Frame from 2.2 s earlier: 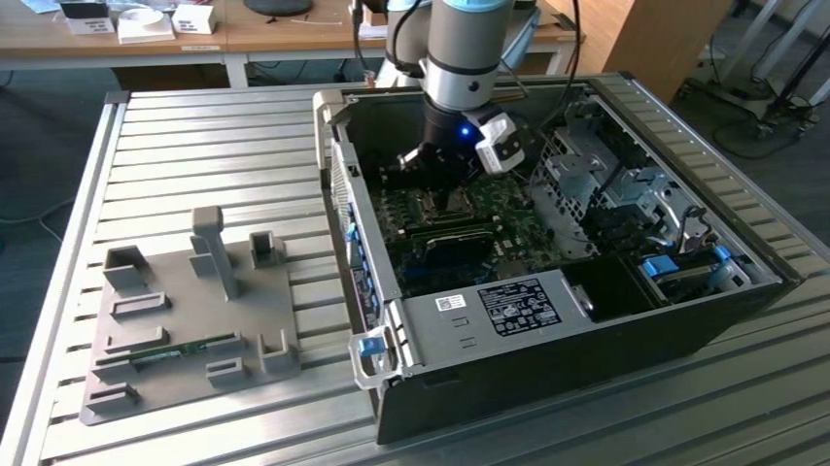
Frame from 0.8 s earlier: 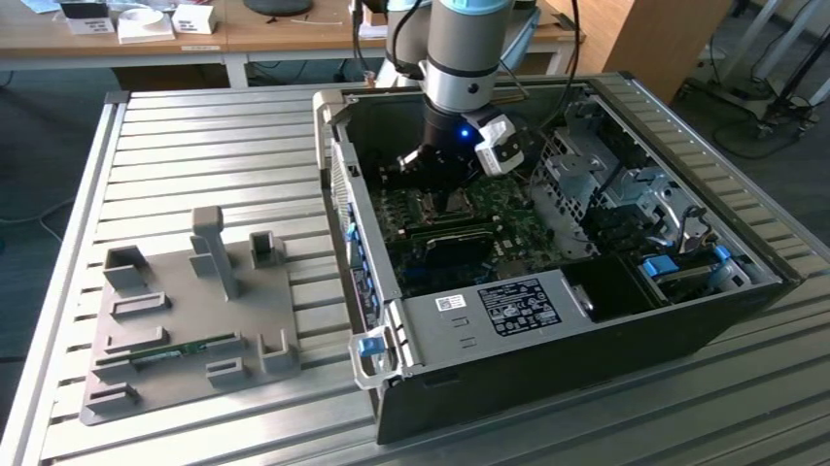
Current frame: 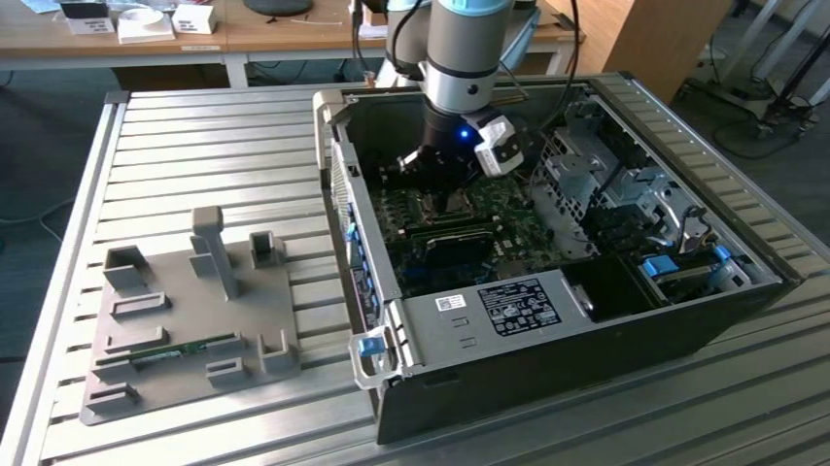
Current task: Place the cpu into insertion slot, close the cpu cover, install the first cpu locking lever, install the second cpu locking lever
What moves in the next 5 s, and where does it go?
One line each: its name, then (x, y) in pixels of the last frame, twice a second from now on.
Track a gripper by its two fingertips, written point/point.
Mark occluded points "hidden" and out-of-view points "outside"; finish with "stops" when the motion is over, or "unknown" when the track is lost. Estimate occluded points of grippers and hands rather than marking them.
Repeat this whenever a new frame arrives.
gripper: (442, 207)/(442, 207) (441, 209)/(441, 209) (441, 211)/(440, 211) (440, 212)/(439, 212) (437, 213)/(437, 213) (437, 214)/(436, 214) (436, 215)/(436, 215) (435, 216)/(435, 216) stops

